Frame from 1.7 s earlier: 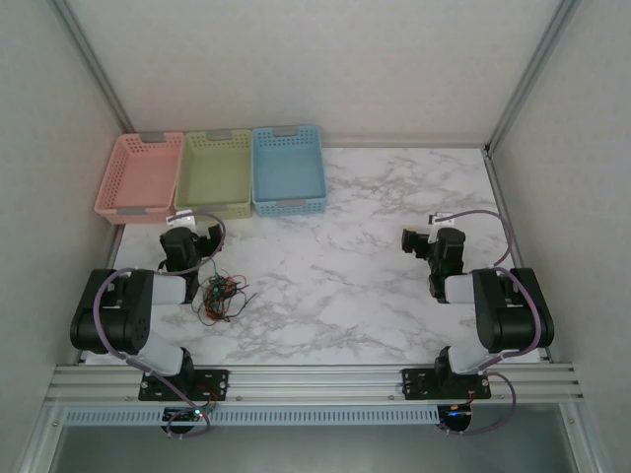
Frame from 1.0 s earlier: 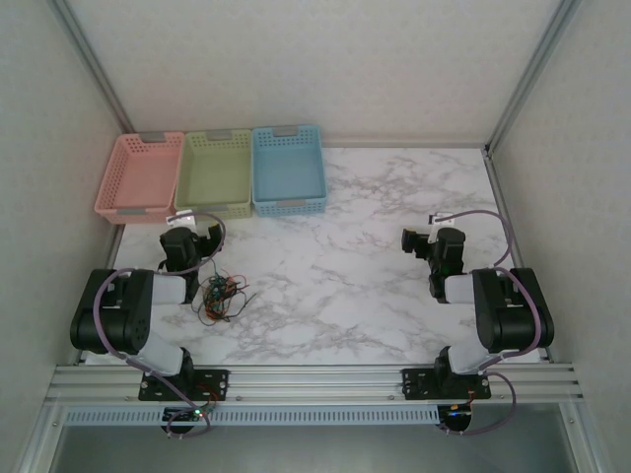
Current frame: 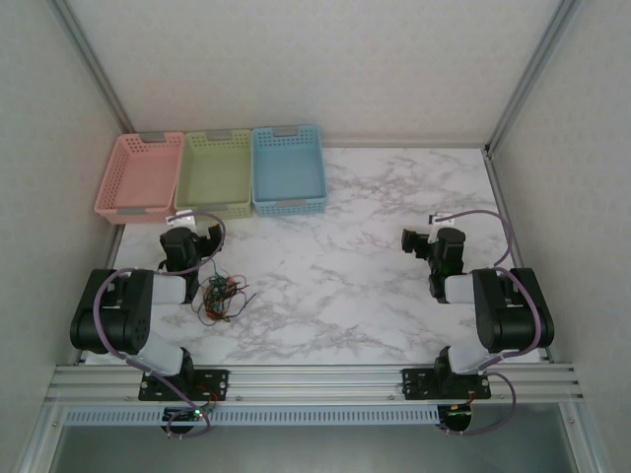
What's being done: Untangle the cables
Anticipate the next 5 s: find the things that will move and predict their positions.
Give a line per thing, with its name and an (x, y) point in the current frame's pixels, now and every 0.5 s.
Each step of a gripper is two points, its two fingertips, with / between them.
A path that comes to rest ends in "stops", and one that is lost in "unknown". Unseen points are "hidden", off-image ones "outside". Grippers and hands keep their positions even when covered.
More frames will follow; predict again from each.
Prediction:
multicolored cable bundle: (221, 296) (221, 296) (198, 271) (199, 247) (222, 259) (242, 284) (239, 283) stops
thin black cable: (220, 298) (220, 298) (197, 273) (197, 250) (220, 261) (240, 286) (236, 285) stops
robot's left gripper: (176, 233)/(209, 225) (176, 233)/(209, 225) (159, 204)/(194, 191) (144, 170)/(177, 147) (183, 208)/(215, 191) (200, 219)/(233, 214) (211, 218)/(243, 219) (182, 223)/(215, 219) (177, 239)/(209, 233) (172, 245)/(203, 236) (147, 220)/(177, 205)
robot's right gripper: (409, 228)/(442, 230) (409, 228)/(441, 230) (434, 193)/(469, 203) (419, 215)/(449, 228) (406, 220)/(433, 230) (348, 238)/(370, 238) (325, 250)/(347, 246) (327, 247)/(350, 243) (329, 248)/(353, 242) stops

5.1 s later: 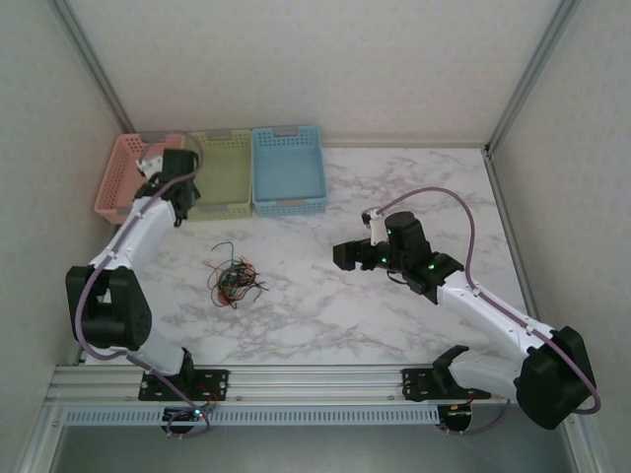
pink plastic basket: (141, 177) (141, 177) (141, 177) (141, 177) (149, 178) (177, 178) (214, 178) (229, 178) (238, 178) (247, 178) (247, 178)
green plastic basket: (215, 174) (215, 174) (215, 174) (215, 174) (221, 172) (250, 171) (286, 176) (302, 178) (312, 179) (321, 179) (321, 179)
blue plastic basket: (289, 170) (289, 170) (289, 170) (289, 170) (293, 169) (321, 169) (358, 170) (374, 171) (384, 171) (393, 171) (393, 171)
robot's left gripper: (144, 205)/(175, 189) (149, 172)/(176, 157) (165, 175)/(190, 163) (175, 177)/(192, 168) (184, 175)/(190, 172) (210, 173)/(212, 172) (256, 174)/(258, 174) (272, 175)/(275, 175) (284, 178)/(295, 177) (275, 172)/(299, 170) (221, 171)/(250, 165)
robot's right gripper: (332, 249)/(357, 242) (336, 252)/(362, 244) (336, 252)/(362, 244) (339, 252)/(365, 243) (341, 250)/(369, 240) (343, 248)/(370, 239) (347, 245)/(376, 236) (351, 243)/(381, 234) (352, 246)/(382, 238) (352, 246)/(382, 238) (345, 250)/(369, 244)

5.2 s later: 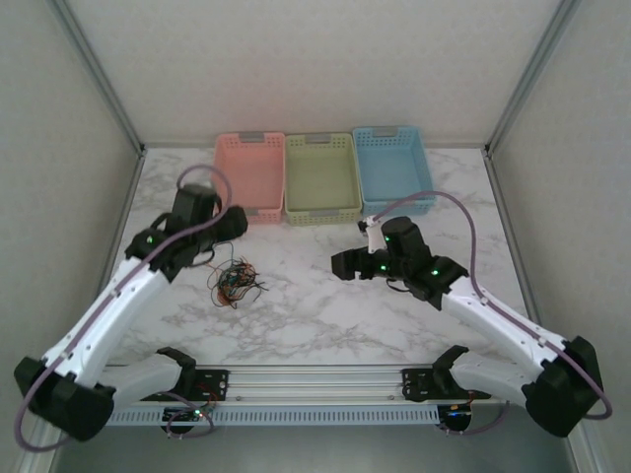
multicolored cable bundle: (235, 281) (235, 281) (235, 281) (235, 281) (245, 283) (270, 287) (296, 291) (304, 293) stops
thin black cable: (232, 284) (232, 284) (232, 284) (232, 284) (242, 286) (267, 290) (293, 295) (301, 296) stops
robot's left gripper: (208, 222)/(235, 214) (181, 260)/(207, 249) (177, 263)/(203, 251) (176, 263)/(202, 251) (181, 265)/(207, 253) (208, 274)/(231, 263) (233, 275)/(253, 266) (238, 279)/(258, 271) (235, 280)/(255, 272) (237, 282)/(257, 275) (254, 287)/(273, 280)
robot's right gripper: (330, 260)/(351, 254) (261, 260)/(275, 256) (238, 256)/(249, 254) (240, 262)/(245, 261) (258, 273)/(258, 273) (305, 282)/(306, 282) (310, 270)/(327, 266) (287, 255)/(301, 249) (283, 263)/(294, 258) (285, 256)/(286, 256) (293, 257)/(294, 257)

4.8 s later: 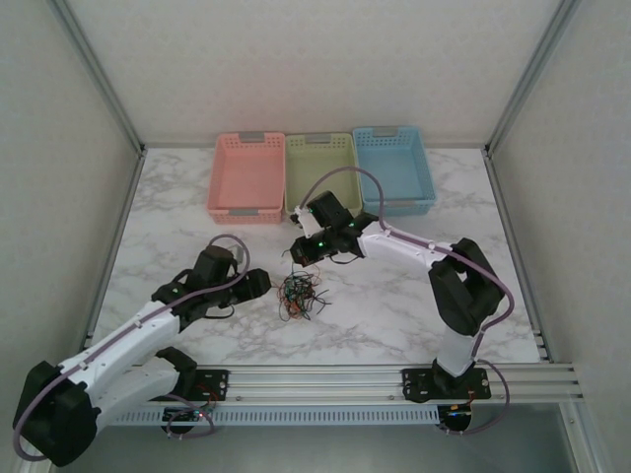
multicolored cable bundle: (300, 294) (304, 295) (304, 296) (304, 296) (304, 295) (310, 283) (326, 272) (338, 269) (314, 282) stops
thin black cable: (297, 297) (301, 298) (301, 298) (301, 298) (300, 296) (297, 285) (292, 278) (273, 273) (255, 279) stops
robot's left gripper: (246, 285)/(266, 278) (259, 287)/(277, 282) (268, 282)/(284, 278) (282, 289)/(295, 288) (287, 289)/(287, 289) (269, 289)/(269, 289) (251, 285)/(251, 285) (225, 270)/(225, 270) (209, 271)/(210, 271) (217, 271)/(217, 271) (219, 270)/(219, 270)
robot's right gripper: (290, 256)/(290, 256) (298, 257)/(298, 257) (300, 258)/(300, 258) (300, 258)/(300, 258) (301, 257)/(301, 257) (320, 246)/(320, 245) (355, 241)/(355, 241) (376, 243)/(377, 243) (386, 245)/(386, 245) (336, 248)/(351, 247) (325, 243)/(329, 242)

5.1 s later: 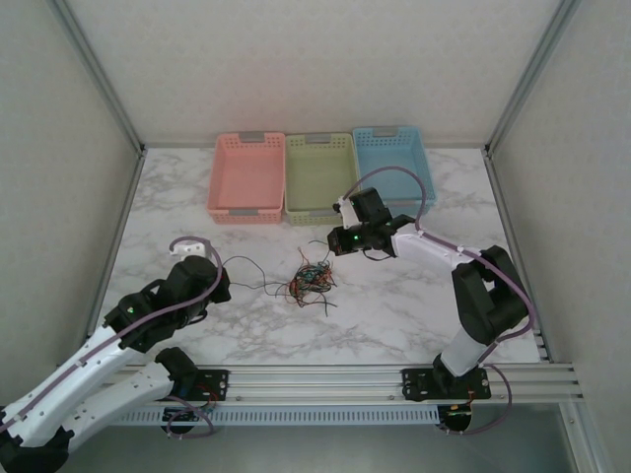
multicolored cable bundle: (313, 281) (314, 282) (314, 282) (303, 272) (315, 272) (331, 271) (335, 271) (338, 270) stops
thin black cable: (258, 278) (261, 279) (261, 279) (258, 275) (255, 274) (241, 264) (236, 243) (231, 222) (229, 201) (234, 174) (258, 155)
robot's left gripper: (219, 271)/(219, 271) (220, 271)/(221, 271) (221, 271)/(221, 271) (221, 272)/(221, 272) (212, 269)/(212, 269) (177, 262)/(177, 262) (152, 259)/(152, 259) (182, 240)/(182, 240) (213, 157)/(213, 157) (215, 109)/(215, 109) (230, 123)/(230, 123)
robot's right gripper: (327, 242)/(327, 242) (322, 245)/(334, 243) (324, 249)/(335, 248) (329, 248)/(330, 248) (344, 243)/(344, 243) (369, 248)/(369, 247) (377, 248)/(378, 248) (374, 250)/(374, 250) stops

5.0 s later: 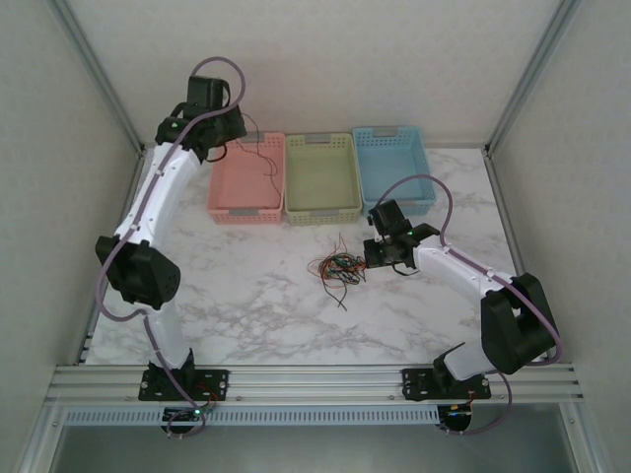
multicolored cable bundle: (341, 270) (340, 270) (340, 270) (334, 269) (331, 268) (327, 270) stops
thin black cable: (258, 155) (254, 169) (249, 184) stops
robot's left gripper: (230, 122)/(230, 122) (237, 154)/(244, 151) (233, 167)/(247, 162) (248, 218)/(265, 213) (283, 265)/(299, 263) (297, 249)/(313, 250) (313, 245)/(328, 249) (316, 253)/(330, 258) (319, 255)/(326, 257) (319, 252)/(320, 252) (300, 252)/(300, 252)
robot's right gripper: (371, 253)/(371, 253) (370, 254)/(371, 254) (369, 254)/(370, 254) (363, 252)/(363, 252) (358, 255)/(359, 255) (356, 259)/(356, 259) (349, 256)/(350, 256) (350, 257)/(350, 257) stops

